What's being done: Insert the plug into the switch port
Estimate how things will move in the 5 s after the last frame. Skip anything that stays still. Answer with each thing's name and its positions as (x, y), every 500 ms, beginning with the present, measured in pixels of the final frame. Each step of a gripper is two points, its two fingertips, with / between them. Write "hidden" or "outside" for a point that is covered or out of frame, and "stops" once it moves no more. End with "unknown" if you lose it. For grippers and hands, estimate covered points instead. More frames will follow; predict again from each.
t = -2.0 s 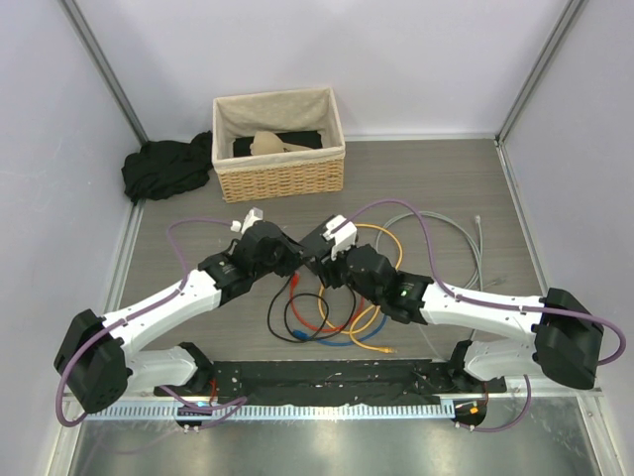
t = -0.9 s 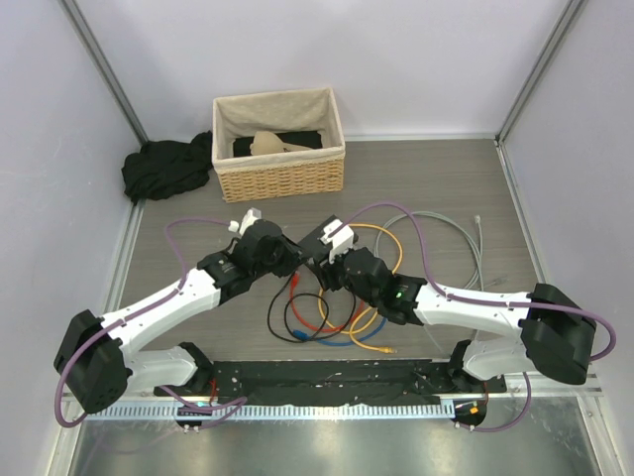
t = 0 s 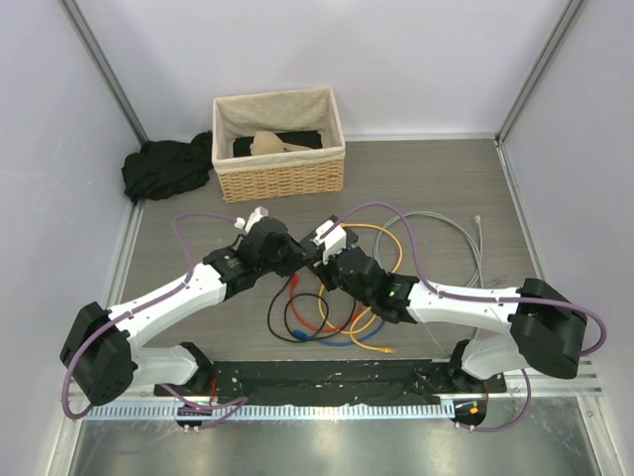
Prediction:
black ethernet cable: (309, 310) (309, 310) (309, 310) (309, 310) (308, 310) (309, 309) (309, 308) (313, 307) (317, 306) (318, 300) (323, 299)
red ethernet cable: (327, 300) (327, 300) (327, 300) (327, 300) (327, 300) (328, 300) (329, 299) (331, 297) (333, 296) (333, 290) (338, 287)
blue ethernet cable: (352, 302) (352, 302) (352, 302) (352, 302) (352, 302) (352, 302) (353, 301) (355, 298) (357, 296) (358, 290) (361, 287)
yellow ethernet cable: (369, 246) (369, 246) (369, 246) (369, 246) (369, 246) (369, 245) (370, 245) (372, 243) (373, 240) (372, 235) (373, 233)
yellow ethernet cable: (355, 310) (355, 310) (355, 310) (353, 310) (353, 309) (354, 309) (355, 308) (357, 306) (359, 303) (361, 295) (365, 290)
robot's left gripper: (309, 258)/(313, 254) (289, 251)/(312, 239) (294, 260)/(318, 252) (290, 258)/(314, 251) (292, 238)/(318, 233) (294, 241)/(318, 239) (297, 245)/(318, 242) (299, 247)/(318, 244) (300, 247)/(319, 246) stops
robot's right gripper: (314, 262)/(315, 261) (336, 274)/(337, 272) (336, 284)/(338, 282) (315, 291)/(317, 289) (335, 281)/(337, 280) (333, 277)/(335, 276) (330, 272)/(332, 271) (334, 269)/(336, 268) (332, 270)/(334, 268) (333, 261)/(335, 260) (329, 266)/(340, 259)

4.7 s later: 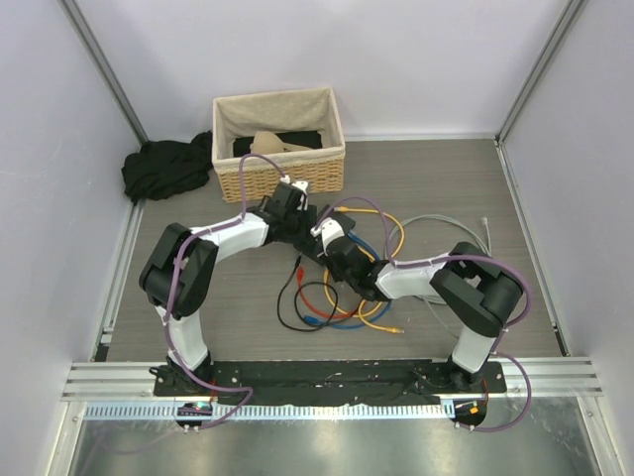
black ethernet cable: (318, 298) (326, 300) (331, 300) stops
red ethernet cable: (333, 288) (340, 287) (346, 287) stops
robot's left gripper: (301, 241)/(317, 242) (303, 244)/(317, 244) (299, 249)/(317, 249) (294, 242)/(315, 240) (293, 250)/(315, 248) (317, 229)/(334, 222) (338, 237)/(346, 232) (342, 240)/(344, 239) (334, 241)/(336, 239) (329, 246)/(331, 244) (328, 248)/(331, 246)
robot's right gripper: (331, 261)/(336, 258) (330, 269)/(343, 261) (334, 268)/(349, 258) (348, 272)/(358, 264) (356, 265)/(357, 265) (354, 261)/(354, 261) (354, 258)/(355, 258) (352, 261)/(354, 261) (337, 247)/(354, 235) (332, 263)/(346, 249) (332, 257)/(335, 253)

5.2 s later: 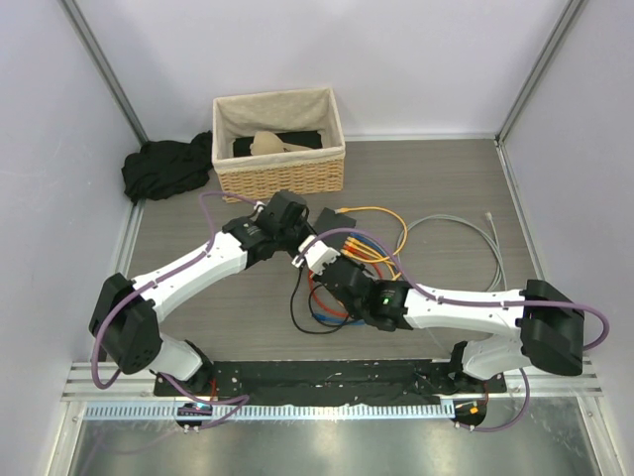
robot's left gripper: (328, 249)/(330, 247) (327, 253)/(329, 251) (327, 252)/(329, 250) (325, 254)/(327, 251) (317, 257)/(328, 244) (304, 239)/(324, 225) (308, 239)/(329, 230) (297, 239)/(322, 237) (300, 239)/(321, 240) (308, 239)/(324, 241) (310, 239)/(324, 242)
robot's right gripper: (333, 256)/(334, 254) (337, 266)/(343, 260) (335, 263)/(341, 258) (331, 262)/(333, 260) (338, 262)/(340, 260) (354, 264)/(356, 263) (351, 275)/(353, 274) (347, 272)/(348, 272) stops

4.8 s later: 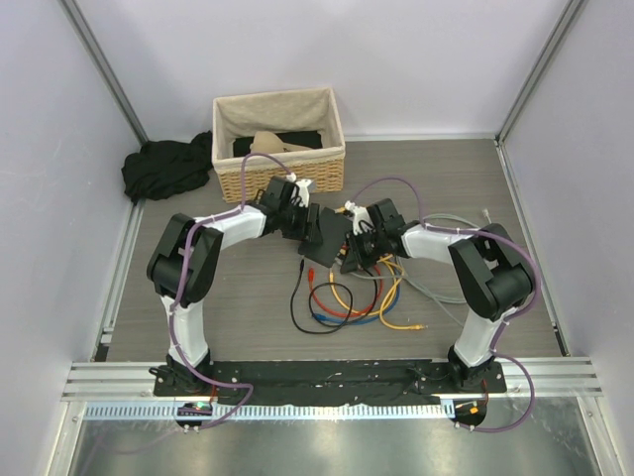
robot's left gripper: (309, 240)/(323, 242) (311, 239)/(324, 243) (315, 240)/(327, 245) (316, 241)/(327, 245) (316, 241)/(328, 245) (315, 239)/(332, 244) (302, 238)/(328, 232) (332, 250)/(348, 240) (352, 244)/(354, 242) (351, 248)/(352, 248) (358, 248)/(359, 248)
robot's right gripper: (343, 270)/(345, 270) (343, 271)/(345, 270) (349, 271)/(351, 270) (348, 272)/(350, 270) (345, 274)/(347, 274) (348, 272)/(349, 272) (353, 261)/(355, 261) (348, 259)/(349, 258) (346, 258)/(347, 258) (348, 258)/(360, 252) (346, 263)/(358, 255)

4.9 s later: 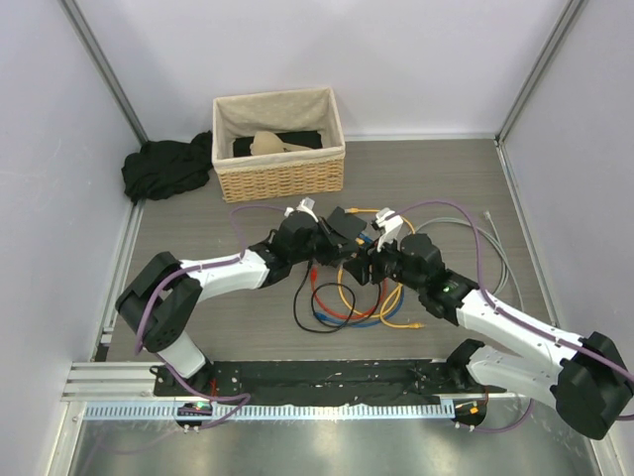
robot's left gripper: (358, 248)/(358, 247) (358, 250)/(359, 250) (359, 250)/(359, 250) (359, 252)/(359, 251) (325, 240)/(341, 231) (311, 232)/(335, 229) (310, 242)/(332, 243) stops
robot's right gripper: (345, 264)/(358, 255) (353, 258)/(365, 251) (351, 263)/(362, 257) (354, 260)/(356, 259) (351, 271)/(352, 271) (353, 271)/(354, 271) (351, 267)/(351, 267) stops

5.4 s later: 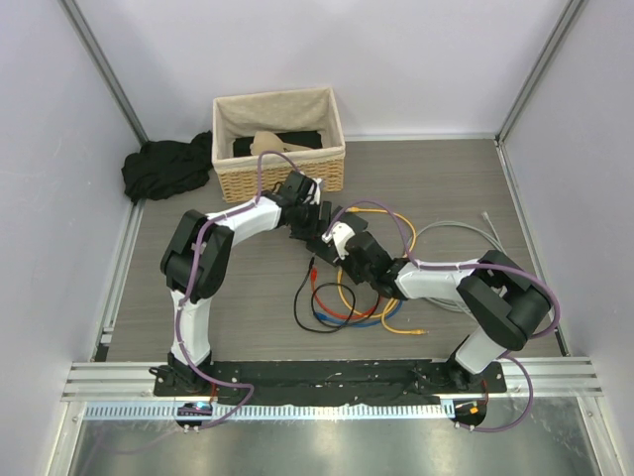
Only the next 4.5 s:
robot's left gripper: (313, 240)/(332, 241) (316, 239)/(333, 242) (318, 239)/(334, 242) (321, 240)/(336, 242) (322, 240)/(338, 241) (324, 240)/(339, 241) (326, 239)/(341, 242) (323, 241)/(340, 245) (309, 242)/(336, 246) (224, 195)/(263, 188)
robot's right gripper: (348, 265)/(349, 265) (348, 264)/(348, 264) (349, 263)/(349, 263) (349, 263)/(349, 263) (349, 264)/(350, 263) (350, 261)/(350, 261) (350, 261)/(351, 260) (354, 260)/(355, 259) (340, 255)/(362, 242) (411, 213)/(451, 215)

